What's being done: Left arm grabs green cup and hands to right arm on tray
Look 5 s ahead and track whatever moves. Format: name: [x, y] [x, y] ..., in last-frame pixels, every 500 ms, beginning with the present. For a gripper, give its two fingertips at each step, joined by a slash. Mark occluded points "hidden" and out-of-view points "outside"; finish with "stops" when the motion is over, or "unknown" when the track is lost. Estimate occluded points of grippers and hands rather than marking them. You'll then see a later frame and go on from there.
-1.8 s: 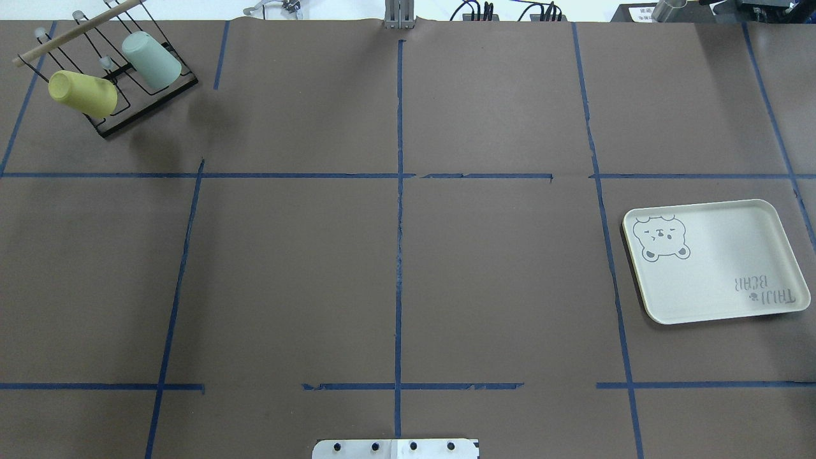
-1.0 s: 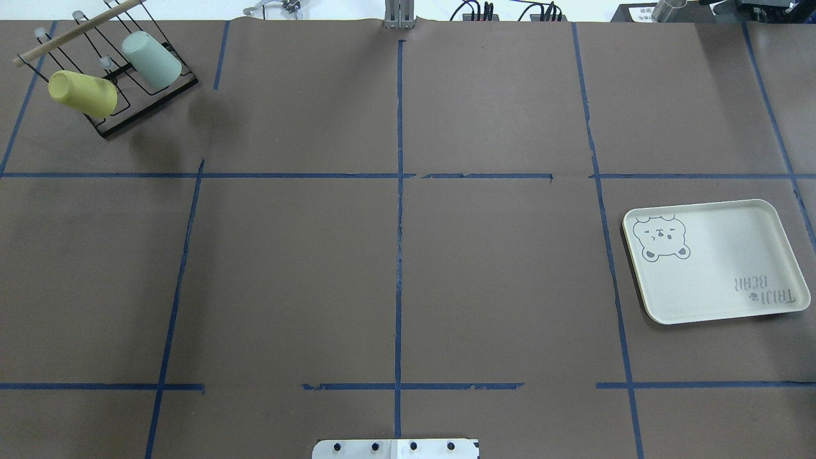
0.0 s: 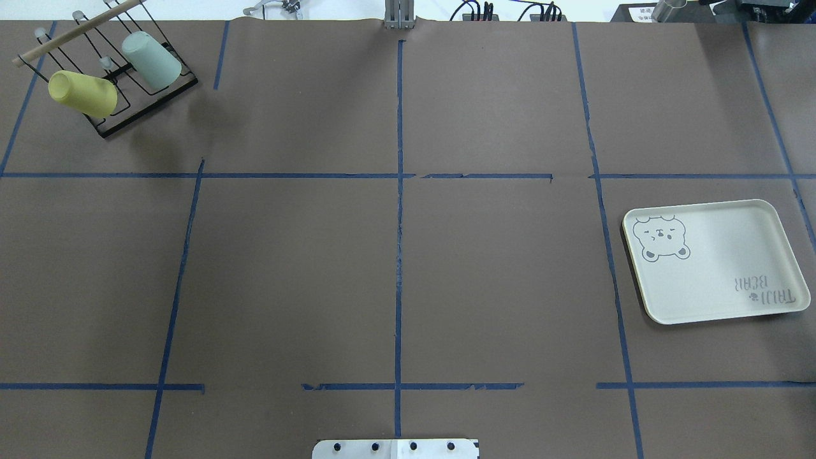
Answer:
pale green cup: [152, 60] [152, 60] [152, 60] [152, 60] [152, 60] [150, 60] [144, 53] [134, 36] [133, 30] [187, 74] [247, 123]
robot's left gripper: outside [2, 59]/[50, 72] [72, 33]/[116, 38] [104, 36]/[149, 41] [120, 47]/[164, 52] [124, 55]/[167, 60] [135, 51]/[165, 54] [105, 24]/[137, 24] [92, 16]/[124, 10] [172, 72]/[202, 59] [237, 137]/[264, 117]
robot's right gripper: outside outside outside outside outside outside outside outside outside [809, 207]/outside [669, 184]/[705, 192]

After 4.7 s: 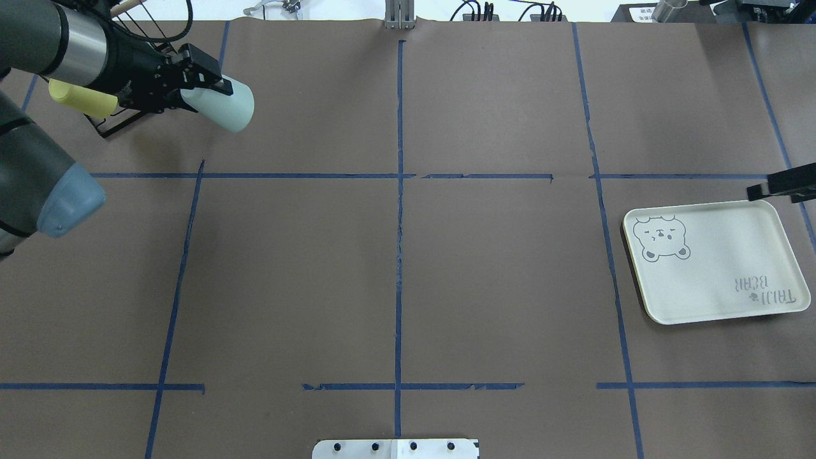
pale green cup: [219, 101] [268, 140] [316, 179] [340, 205] [357, 227] [374, 249] [380, 258] [381, 260] [382, 258] [385, 254] [390, 249]
robot's left gripper: [200, 103]/[229, 88] [266, 158]/[290, 135] [319, 206]/[336, 180] [343, 243]/[356, 218] [354, 261]/[364, 233] [365, 267]/[376, 238] [368, 271]/[379, 242] [369, 272]/[379, 244] [369, 272]/[380, 243] [373, 273]/[383, 242] [362, 270]/[376, 226]
robot's right gripper: [751, 196]/[791, 198] [612, 177]/[643, 192] [546, 189]/[559, 213] [482, 234]/[475, 258] [446, 241]/[439, 267] [432, 236]/[426, 263] [403, 223]/[402, 251] [396, 219]/[395, 243] [389, 225]/[390, 235] stops

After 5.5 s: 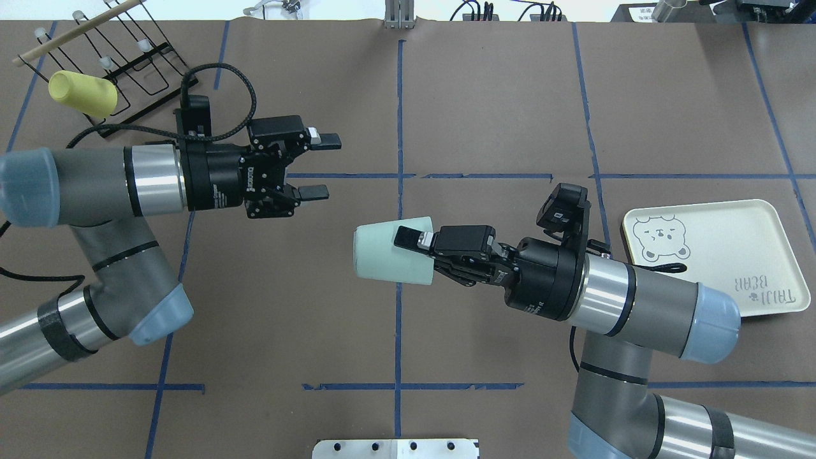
pale green cup: [394, 251] [429, 226] [514, 201] [623, 186] [708, 183] [734, 193] [760, 204] [739, 219] [728, 228] stops
robot's left gripper: [329, 191]/[340, 144] [267, 145]/[294, 111] [150, 135]/[192, 122] outside/[54, 152] outside outside stops
robot's right gripper: [394, 234]/[395, 235] [412, 211]/[413, 213] [494, 190]/[496, 191] [598, 185]/[600, 185] [711, 182]/[714, 182] [751, 198]/[754, 198] [741, 207]/[743, 206] [736, 225]/[739, 225] [721, 229]/[757, 225] [729, 229]/[776, 223] outside

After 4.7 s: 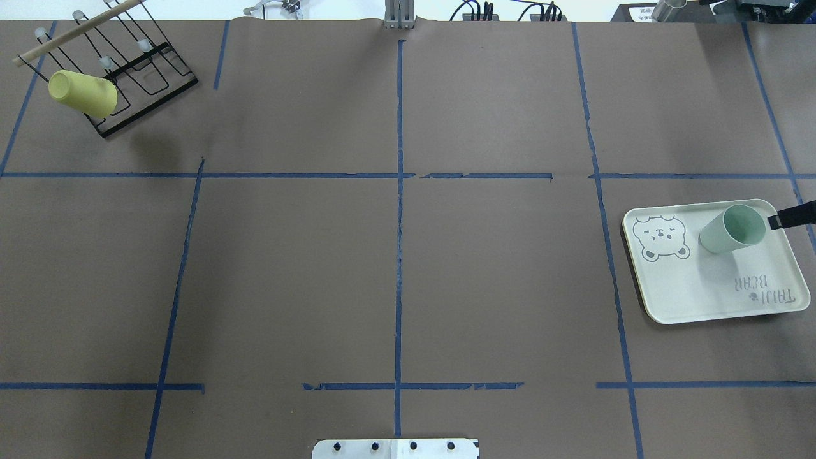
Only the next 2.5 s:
robot's right gripper: [765, 226]/[812, 217] outside outside stops

